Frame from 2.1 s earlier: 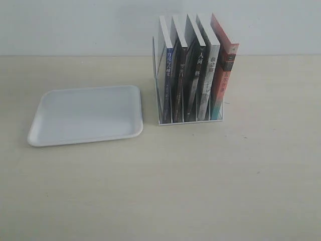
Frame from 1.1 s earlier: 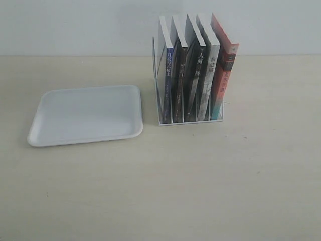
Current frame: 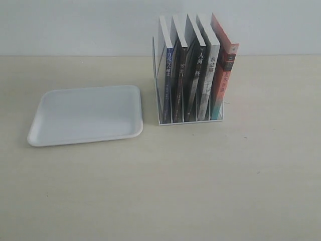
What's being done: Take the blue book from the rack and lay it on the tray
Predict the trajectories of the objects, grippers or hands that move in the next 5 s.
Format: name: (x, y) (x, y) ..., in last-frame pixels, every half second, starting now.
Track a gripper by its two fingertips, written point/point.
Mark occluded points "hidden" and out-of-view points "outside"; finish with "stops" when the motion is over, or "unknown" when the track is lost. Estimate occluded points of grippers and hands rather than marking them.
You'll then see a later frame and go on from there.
red and teal book: (222, 66) (222, 66) (222, 66) (222, 66) (222, 66) (222, 66) (222, 66) (223, 64) (225, 60) (226, 53) (227, 43)
robot's right gripper: outside outside outside outside (223, 24)/(223, 24) (207, 44)/(217, 42) (205, 56)/(224, 52) (202, 76)/(219, 73) (206, 75)/(214, 73) (210, 48)/(219, 47) (210, 48)/(219, 47)

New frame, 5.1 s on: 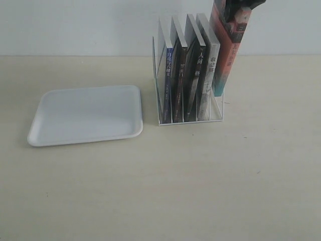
red and teal book: (227, 41) (225, 36) (223, 52) (221, 64) stops
grey and white book: (207, 67) (207, 67) (207, 67) (207, 67) (207, 67) (207, 67) (207, 67) (205, 67) (206, 66) (209, 59) (209, 45)
robot's right gripper: (210, 47)/(219, 46) (208, 43)/(217, 42) (203, 61)/(211, 59) (196, 64)/(216, 61) (188, 18)/(196, 19) (183, 21)/(199, 21) (191, 54)/(203, 53) (187, 69)/(198, 68) (186, 72)/(195, 72) (193, 54)/(202, 53) (192, 50)/(201, 49)

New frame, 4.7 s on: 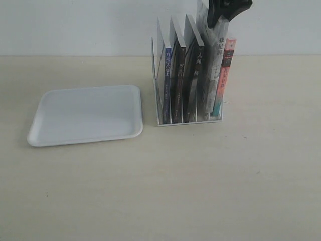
blue book: (164, 70) (164, 70) (163, 70) (159, 70) (159, 70) (159, 70) (159, 70) (159, 70) (161, 70) (161, 62) (161, 48)
grey and white book: (212, 54) (207, 40) (205, 56) (204, 64) stops
robot's right gripper: (193, 53)/(203, 52) (188, 40)/(198, 39) (184, 58)/(193, 56) (178, 32)/(195, 30) (157, 38)/(174, 36) (112, 58)/(133, 53) (133, 74)/(151, 69) (136, 89)/(153, 83) (143, 84)/(148, 82) (143, 82)/(149, 80) (145, 44)/(151, 43)

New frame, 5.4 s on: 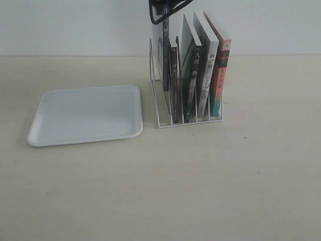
blue book: (161, 36) (162, 35) (150, 3) (52, 26) hidden (80, 63) (85, 78) (84, 107) (82, 119) stops
robot's right gripper: (145, 44)/(151, 42) (145, 40)/(151, 38) outside (29, 4)/(39, 1) (67, 93)/(69, 86) (54, 95)/(58, 90) (65, 99)/(68, 93) (49, 132)/(64, 110) (42, 87)/(45, 85) (54, 79)/(54, 79) (48, 75)/(48, 75)

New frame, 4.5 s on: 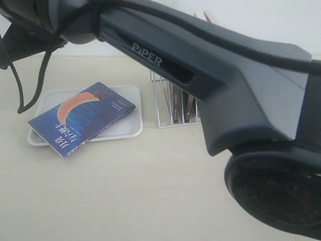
robot's right gripper: (54, 79)/(54, 79) (48, 75)/(48, 75) (68, 58)/(69, 58) (136, 87)/(137, 86) (302, 108)/(302, 108) outside outside outside stops

